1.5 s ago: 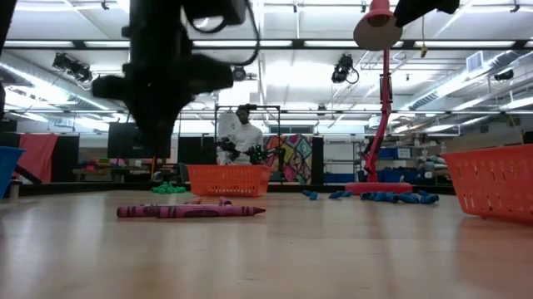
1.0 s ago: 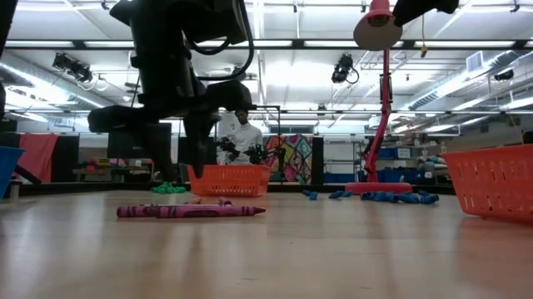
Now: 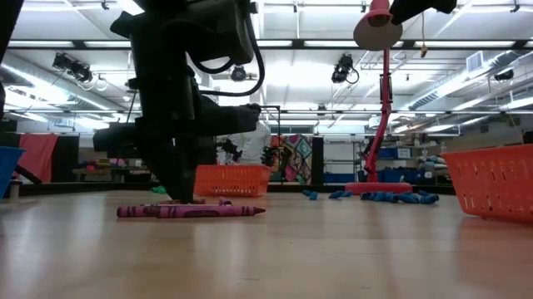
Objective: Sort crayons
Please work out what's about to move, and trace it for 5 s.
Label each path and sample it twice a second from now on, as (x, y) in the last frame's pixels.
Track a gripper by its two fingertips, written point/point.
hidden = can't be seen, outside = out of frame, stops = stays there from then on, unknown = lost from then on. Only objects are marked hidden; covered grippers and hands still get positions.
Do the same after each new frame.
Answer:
orange crayon: (182, 202) (260, 168) (338, 133) (385, 113) hidden hidden hidden hidden hidden hidden hidden
robot's left gripper: (172, 213)/(175, 213) (203, 190)/(205, 189) (299, 142)/(302, 139) (448, 100)/(452, 96) outside (471, 122)/(506, 91) (254, 134)/(270, 134) (201, 136)/(204, 140) (179, 170)/(191, 169) (212, 183)/(238, 177) (207, 216)/(235, 213)
robot's right gripper: (393, 14)/(394, 23) (393, 15)/(395, 23) (392, 15)/(394, 24) (391, 18)/(393, 26) (390, 17)/(393, 25) (391, 17)/(393, 25) (388, 15)/(390, 23) (389, 13)/(391, 22) (378, 17)/(378, 27) (377, 23)/(376, 33) (374, 21)/(374, 31)

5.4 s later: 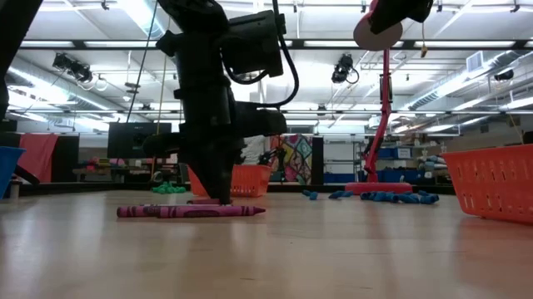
pink crayon: (210, 202) (227, 169) (285, 121) (337, 63) (348, 38) (349, 36) (373, 51) (516, 66) hidden hidden hidden
robot's left gripper: (210, 218)/(212, 218) (238, 171)/(240, 170) (308, 116)/(310, 115) (344, 52)/(345, 50) (350, 29)/(351, 27) (350, 28)/(352, 24) (349, 55)/(365, 26) (304, 116)/(323, 97) (249, 139)/(260, 128) (225, 142)/(229, 134) (211, 153)/(205, 149)
robot's right gripper: (375, 22)/(375, 32) (396, 38)/(394, 48) (382, 94)/(384, 106) (361, 57)/(365, 74) (341, 39)/(344, 56) (335, 43)/(336, 46) (359, 60)/(360, 65) outside outside outside outside

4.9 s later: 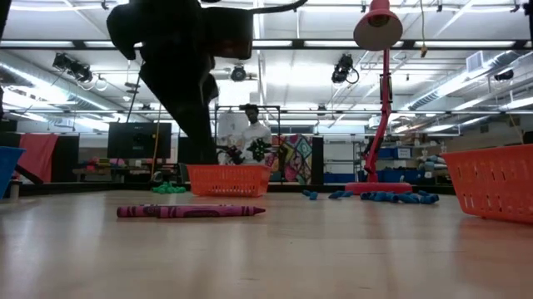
dark gray crayon: (189, 208) (189, 208) (190, 208) (192, 208) (204, 199) (229, 167) (260, 123) (245, 140) hidden hidden hidden
pink crayon: (212, 212) (212, 212) (214, 215) (222, 222) (237, 234) (255, 251) (277, 271) (303, 287) (306, 288) (312, 290) (312, 290)
robot's left gripper: (207, 151)/(202, 147) (183, 194)/(173, 196) (184, 203)/(173, 206) (179, 220)/(171, 223) (185, 217)/(185, 217) (228, 166)/(229, 166) (257, 123)/(258, 123) (244, 140)/(246, 138) (241, 144)/(255, 131) (259, 106)/(273, 93) (155, 114)/(151, 97)
robot's right gripper: outside outside outside outside outside outside (487, 6)/(486, 35) outside/(445, 11) outside/(475, 7) outside outside/(423, 51)

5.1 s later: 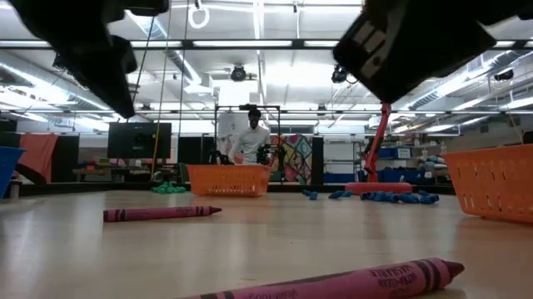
pink crayon: (312, 290) (312, 288) (309, 279) (300, 268) (352, 229) (463, 138) (530, 84) hidden hidden hidden hidden
robot's left gripper: (135, 117)/(127, 102) (72, 134)/(51, 125) (40, 138)/(8, 131) (38, 137)/(8, 127) (38, 121)/outside (76, 117)/(50, 103) (92, 114)/(72, 102) (106, 110)/(93, 99) (104, 111)/(95, 98) (96, 113)/(88, 99) (158, 145)/(162, 130)
robot's right gripper: (479, 4)/(406, 66) (356, 212)/(310, 210) (369, 292)/(331, 271) (343, 284)/(338, 282) (361, 216)/(356, 215) (424, 121)/(418, 123) outside outside outside outside (530, 18)/(507, 40)

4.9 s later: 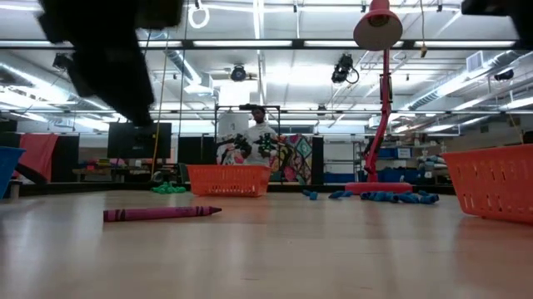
pink crayon: (162, 213) (162, 213) (178, 201) (195, 189) (235, 143) (310, 45) hidden hidden hidden hidden hidden
robot's left gripper: (145, 122)/(146, 103) (168, 197)/(176, 188) (152, 227)/(155, 227) (163, 224)/(164, 224) (237, 154)/(239, 153) (332, 40)/(333, 37) outside outside outside outside outside
robot's right gripper: outside outside/(445, 18) outside/(413, 20) outside/(405, 19) (401, 10)/(399, 29) outside/(364, 9) outside outside outside outside outside

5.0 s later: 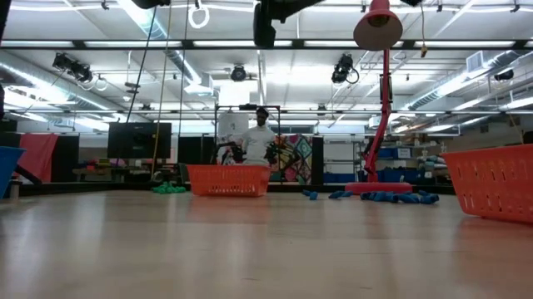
robot's left gripper: outside (323, 53)/(337, 27) (322, 55)/(336, 28) (322, 57)/(336, 30) (269, 37)/(277, 18) (223, 64)/(229, 56) (184, 80)/(187, 76) (147, 102)/(147, 101) (137, 95)/(137, 95) stops
robot's right gripper: outside (490, 47)/(490, 51) outside outside outside (472, 52)/(472, 61) (451, 36)/(450, 43) (434, 62)/(435, 69) (425, 72)/(426, 79) (431, 70)/(431, 77) (430, 74)/(429, 79)

